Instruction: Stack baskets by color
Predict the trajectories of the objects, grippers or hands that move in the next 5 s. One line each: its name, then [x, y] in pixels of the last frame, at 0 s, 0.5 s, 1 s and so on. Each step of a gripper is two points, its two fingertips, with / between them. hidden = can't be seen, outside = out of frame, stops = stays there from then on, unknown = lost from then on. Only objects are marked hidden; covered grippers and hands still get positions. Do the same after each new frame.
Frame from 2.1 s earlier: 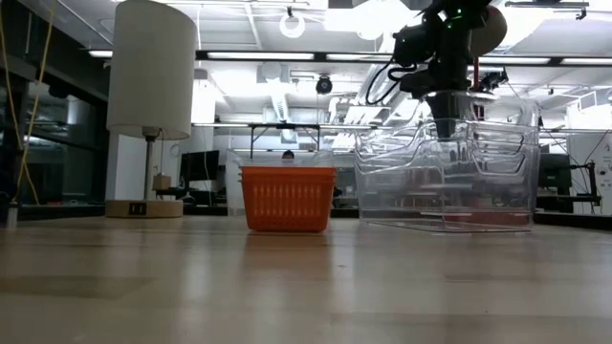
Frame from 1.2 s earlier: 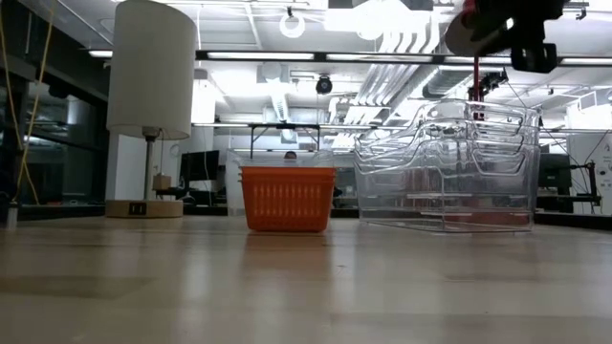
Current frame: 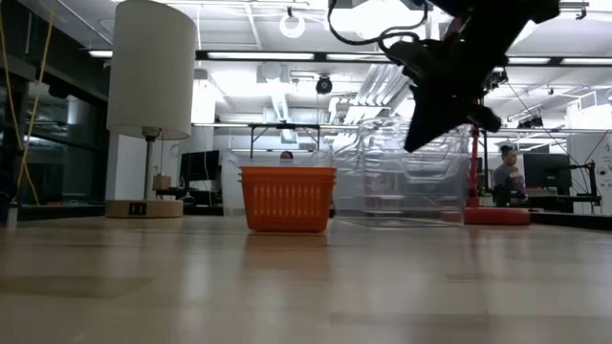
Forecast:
robot's left gripper: outside outside outside outside outside outside [165, 22]/[165, 22] [163, 47]/[163, 47] [163, 71]/[162, 71] stops
robot's right gripper: [411, 152]/[411, 152] [373, 133]/[373, 133] [354, 135]/[354, 135] [348, 68]/[348, 68] outside [383, 1]/[383, 1] outside outside outside [485, 1]/[485, 1] [480, 47]/[480, 47]

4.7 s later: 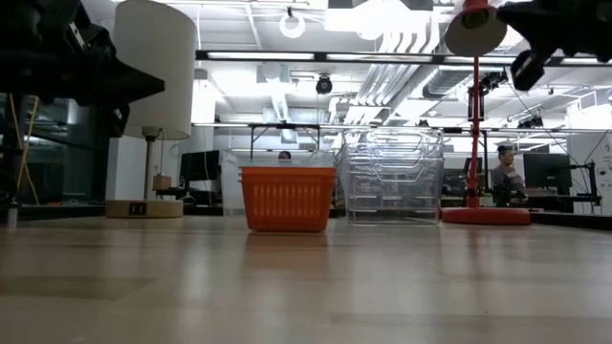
robot's left gripper: [162, 71]/[162, 71] [162, 70]/[162, 70] [162, 71]/[162, 71] [158, 60]/[158, 60] [152, 55]/[152, 54] stops
robot's right gripper: [497, 9]/[497, 9] [472, 70]/[472, 70] [473, 90]/[473, 90] stops

